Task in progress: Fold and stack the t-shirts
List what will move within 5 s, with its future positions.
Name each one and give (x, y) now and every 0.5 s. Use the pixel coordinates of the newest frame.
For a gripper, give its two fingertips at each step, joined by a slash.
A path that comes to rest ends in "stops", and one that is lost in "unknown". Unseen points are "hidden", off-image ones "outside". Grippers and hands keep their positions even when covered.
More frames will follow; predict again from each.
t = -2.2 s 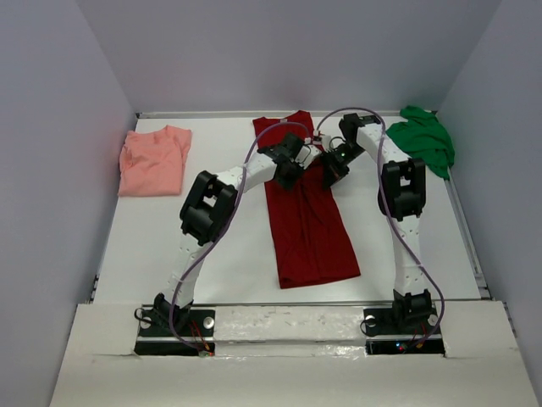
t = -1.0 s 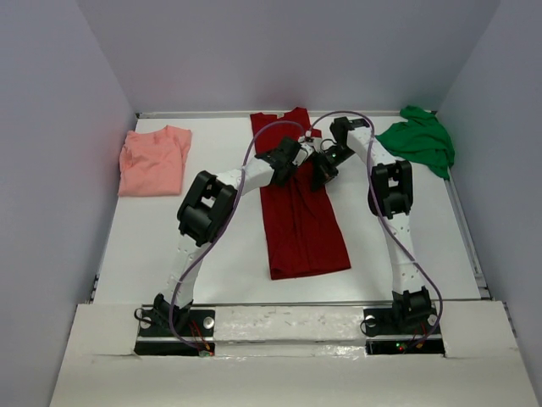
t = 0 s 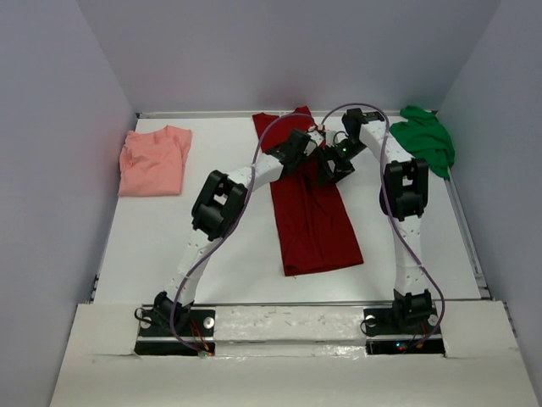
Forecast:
left gripper: (283, 174)/(289, 176) (277, 178)/(289, 173) (259, 194)/(281, 167) (244, 217)/(266, 189) (258, 247)/(281, 221) (276, 267)/(297, 243) (286, 278)/(307, 253) (288, 289)/(312, 269) (285, 277)/(313, 263) (283, 276)/(314, 266) (281, 280)/(314, 272)
right gripper: (320, 185)/(339, 181) (328, 191)/(348, 180) (345, 227)/(364, 217) (355, 241)/(373, 231) (354, 247)/(371, 239) (351, 248)/(367, 242) stops

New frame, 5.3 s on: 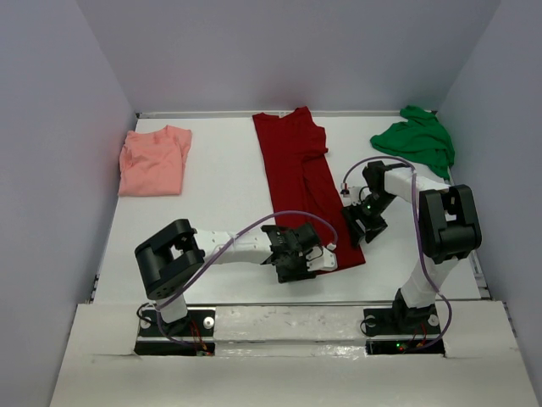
red t-shirt: (306, 194) (306, 194) (306, 194) (306, 194) (306, 193) (305, 191) (304, 191) (303, 188) (302, 181) (300, 175) (299, 172)
left gripper: (280, 282)/(314, 276) (283, 282)/(311, 277) (289, 276)/(300, 273) (288, 276)/(293, 275) (284, 272)/(287, 271) (280, 267)/(284, 266) (279, 263)/(282, 262) (281, 260)/(284, 259) (283, 249)/(287, 249) (280, 239)/(283, 239) (272, 228)/(276, 227)
right gripper: (354, 248)/(368, 242) (354, 248)/(368, 242) (355, 248)/(369, 243) (359, 251)/(372, 247) (359, 257)/(368, 255) (355, 260)/(361, 259) (350, 261)/(355, 260) (347, 255)/(350, 255) (349, 239)/(352, 238) (349, 219)/(352, 218) (342, 202)/(345, 201)

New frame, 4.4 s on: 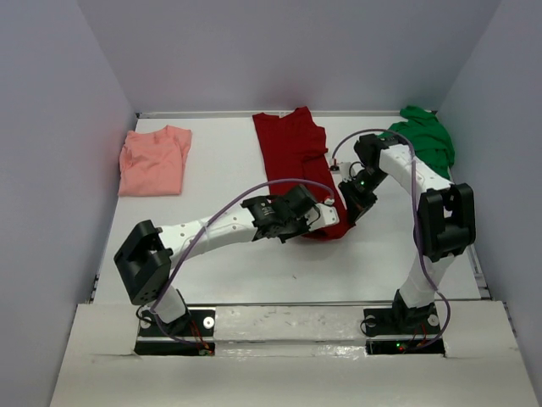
red t-shirt: (301, 176) (299, 172) (298, 169) (297, 166) (296, 164) stops
left gripper: (282, 242)/(285, 242) (274, 231)/(278, 230) (267, 220)/(270, 219) (266, 210)/(270, 210) (273, 205)/(276, 205) (274, 200)/(278, 200) (271, 190)/(276, 190) (267, 176)/(275, 177) (262, 157)/(272, 167) (255, 135)/(269, 159) (206, 127)/(225, 149)
right gripper: (351, 224)/(354, 222) (343, 207)/(347, 205) (336, 189)/(340, 188) (332, 176)/(335, 175) (331, 171)/(334, 170) (330, 168)/(334, 167) (330, 166)/(333, 165) (328, 165)/(332, 163) (328, 160)/(337, 156) (329, 153)/(346, 144) (333, 161)/(354, 149)

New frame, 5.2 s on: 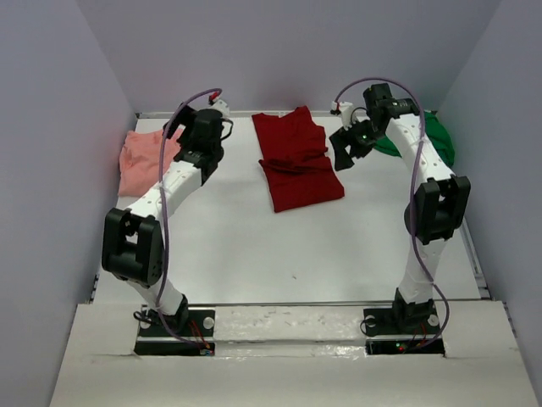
left gripper: (165, 129)/(188, 144) (145, 173)/(185, 180) (125, 181)/(177, 190) (124, 188)/(176, 195) (123, 189)/(175, 197) (122, 190)/(174, 198) (125, 191)/(176, 200) (142, 193)/(190, 204) (148, 195)/(194, 206) stops
right gripper: (337, 170)/(357, 159) (319, 179)/(330, 174) (299, 183)/(306, 180) (295, 182)/(299, 181) (299, 167)/(304, 165) (303, 151)/(309, 150) (308, 143)/(315, 143) (318, 167)/(325, 167) (314, 177)/(319, 176) (308, 186)/(312, 185) (295, 193)/(299, 191)

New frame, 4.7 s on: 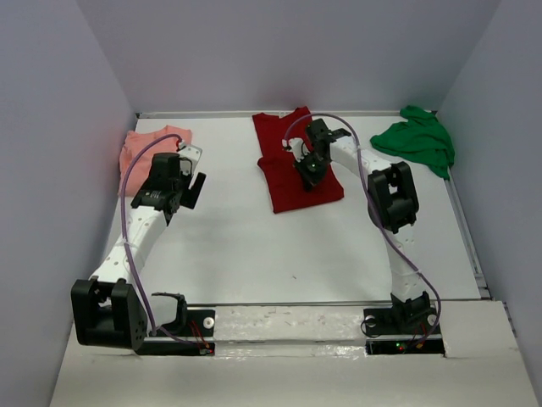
red t-shirt: (296, 161) (287, 161) stops
left gripper: (147, 196)/(193, 208) (145, 197)/(191, 209) (149, 195)/(193, 207) (168, 183)/(202, 194) (201, 196)/(226, 206) (224, 208)/(244, 217) (233, 211)/(251, 217) (239, 209)/(253, 213) (242, 208)/(251, 211) (244, 208)/(251, 210) (247, 208)/(251, 210)
right gripper: (307, 191)/(311, 189) (289, 193)/(293, 192) (285, 193)/(291, 190) (300, 190)/(315, 179) (328, 201)/(343, 189) (341, 208)/(356, 198) (334, 208)/(348, 201) (325, 208)/(336, 204) (321, 207)/(329, 206) (320, 208)/(327, 206) (317, 210)/(321, 209)

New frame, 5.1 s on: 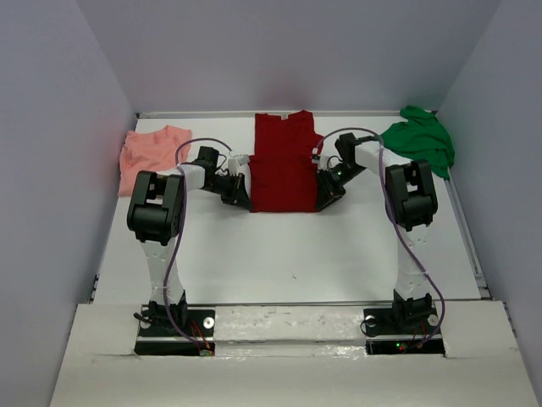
left gripper: (248, 208)/(251, 209) (247, 208)/(250, 209) (243, 201)/(246, 200) (243, 196)/(246, 194) (242, 172)/(245, 169) (243, 164)/(246, 161) (245, 156)/(248, 153) (246, 148)/(250, 145) (251, 149)/(254, 148) (250, 150)/(253, 148) (257, 156)/(261, 154)
right gripper: (316, 210)/(320, 209) (318, 215)/(322, 214) (324, 207)/(327, 205) (327, 198)/(330, 196) (327, 176)/(330, 175) (325, 168)/(328, 167) (320, 162)/(324, 161) (319, 154)/(323, 153) stops

